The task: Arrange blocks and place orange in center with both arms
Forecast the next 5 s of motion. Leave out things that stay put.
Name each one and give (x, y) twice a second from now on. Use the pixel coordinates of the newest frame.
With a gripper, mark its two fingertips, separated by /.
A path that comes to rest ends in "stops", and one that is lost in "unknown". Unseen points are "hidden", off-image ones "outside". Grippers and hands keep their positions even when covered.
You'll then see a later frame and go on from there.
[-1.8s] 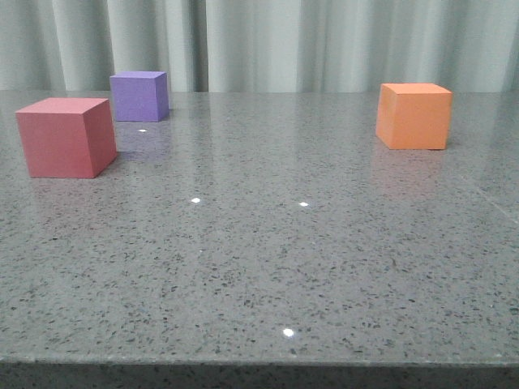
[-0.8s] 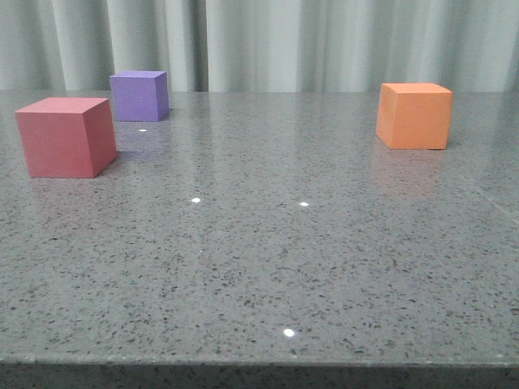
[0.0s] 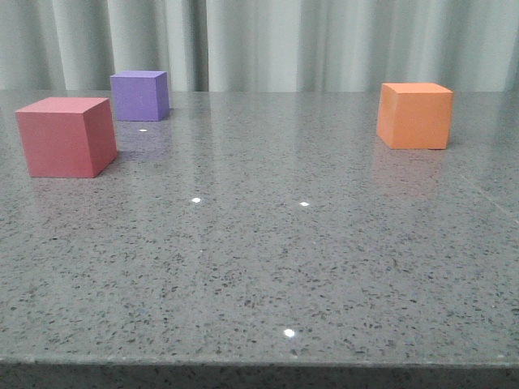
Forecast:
orange block: (414, 116) (414, 116) (414, 116) (414, 115) (336, 66) (248, 89) (232, 108) (230, 113) stops
right gripper: outside (497, 9)/(517, 12) (405, 59)/(468, 62) (384, 92)/(439, 87) (310, 45)/(361, 42) (223, 67)/(273, 71) (205, 84)/(262, 95) outside outside outside outside

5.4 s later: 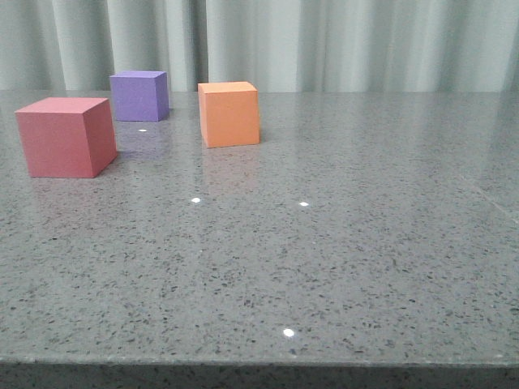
orange block: (229, 114) (229, 114) (229, 114) (229, 114) (229, 114) (229, 114) (229, 114) (229, 114) (229, 114) (211, 105) (164, 84)
left gripper: outside outside outside outside outside outside outside (196, 75)/(275, 67) (193, 90)/(266, 83) (179, 94)/(244, 91) (131, 68)/(194, 70)

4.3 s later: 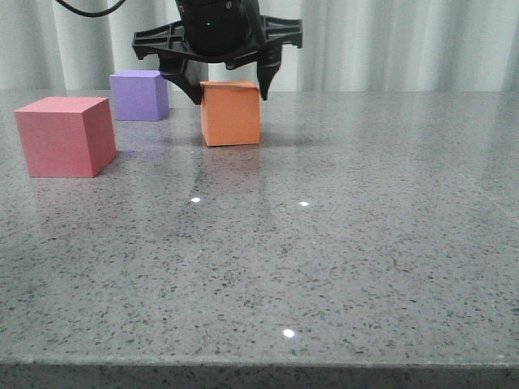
orange block: (230, 113) (183, 93) (135, 72) (100, 64) (114, 109) stops
left gripper: (199, 104)/(264, 100) (150, 78)/(214, 79) (102, 53)/(164, 57) (67, 42)/(126, 50) (85, 90)/(139, 97) (79, 95)/(143, 102) (76, 98)/(148, 105) outside outside outside outside

